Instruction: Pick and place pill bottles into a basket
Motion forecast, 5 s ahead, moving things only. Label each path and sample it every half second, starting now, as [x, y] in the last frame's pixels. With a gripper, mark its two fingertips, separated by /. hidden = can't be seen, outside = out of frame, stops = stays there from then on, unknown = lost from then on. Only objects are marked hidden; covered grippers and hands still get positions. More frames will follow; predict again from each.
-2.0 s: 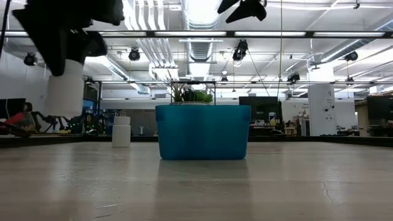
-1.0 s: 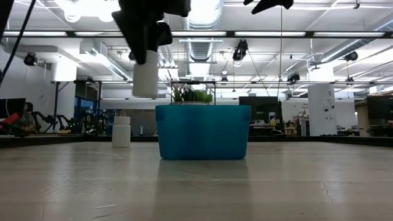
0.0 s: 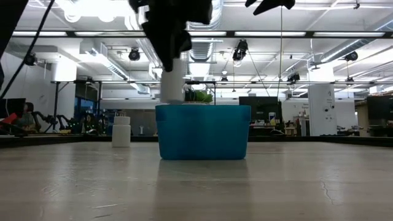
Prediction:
white pill bottle: [173, 81] [186, 88] [197, 101] hidden hidden hidden [189, 112] [194, 110] hidden hidden hidden
robot's left gripper: [174, 70]/[170, 65] [190, 78]/[186, 74] [200, 86]/[196, 83] [200, 107]/[196, 106] [189, 119]/[184, 118] [193, 112]/[190, 110] [192, 99]/[188, 96] [197, 99]/[194, 95] [180, 118]/[174, 114] [180, 98]/[175, 91] [168, 56]/[163, 45]

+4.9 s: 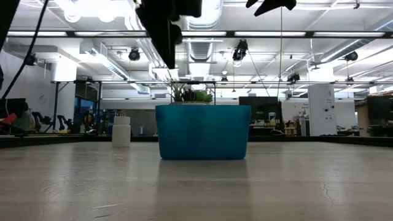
white pill bottle: [122, 132] [122, 132] [122, 132] [122, 132] [122, 132] [122, 132] [122, 132] [122, 132] [128, 120] [142, 91] [157, 62]
robot's left gripper: [172, 63]/[168, 51] [143, 52]/[138, 45] [119, 66]/[112, 60] [123, 81]/[120, 76] [124, 100]/[122, 97] [127, 104]/[124, 101] [123, 116]/[120, 113] [125, 124]/[123, 122] [122, 120]/[121, 119] [141, 78]/[141, 75] [158, 52]/[157, 47]
robot's right gripper: [246, 8]/[253, 16] [241, 1]/[248, 10] [241, 1]/[249, 10] [240, 1]/[247, 9] [239, 9]/[246, 15] [233, 15]/[240, 21] [232, 13]/[239, 20] [232, 13]/[238, 20] [232, 13]/[238, 20] [232, 13]/[239, 20] [237, 6]/[245, 13]

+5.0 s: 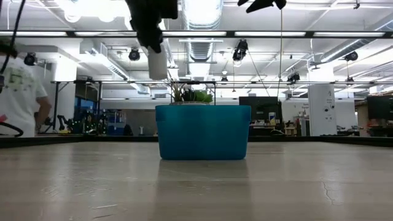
white pill bottle: [157, 62] [171, 75] [185, 91] [192, 103] hidden hidden hidden hidden hidden hidden hidden
robot's left gripper: [158, 52]/[157, 47] [179, 56]/[178, 52] [191, 76]/[190, 73] [198, 97]/[197, 95] [191, 115]/[189, 114] [188, 121]/[186, 120] [191, 86]/[189, 82] [174, 25]/[177, 21] outside outside outside
robot's right gripper: [237, 6]/[245, 13] outside/[254, 5] [250, 3]/[258, 9] [250, 3]/[258, 10] [250, 3]/[258, 10] [250, 3]/[258, 10] [250, 3]/[258, 10] outside/[252, 3] outside outside outside

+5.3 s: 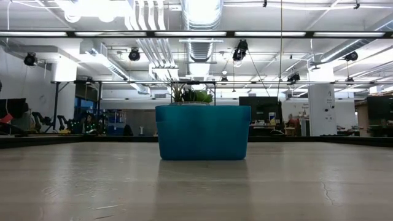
robot's left gripper: outside outside outside outside outside outside outside outside outside [97, 15]/[97, 14] [93, 44]/[93, 44]
robot's right gripper: outside outside outside outside outside outside outside outside [305, 55]/[305, 55] [303, 64]/[303, 64] [303, 70]/[303, 70]

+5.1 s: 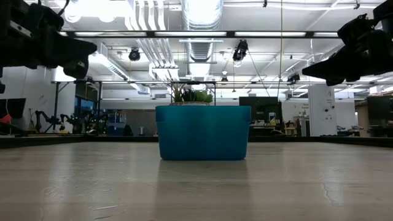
robot's left gripper: [92, 49]/[92, 48] [89, 57]/[89, 56] [90, 54]/[89, 54] [90, 57]/[90, 57] stops
robot's right gripper: [302, 72]/[302, 72] [302, 77]/[302, 77] [302, 81]/[302, 81] stops

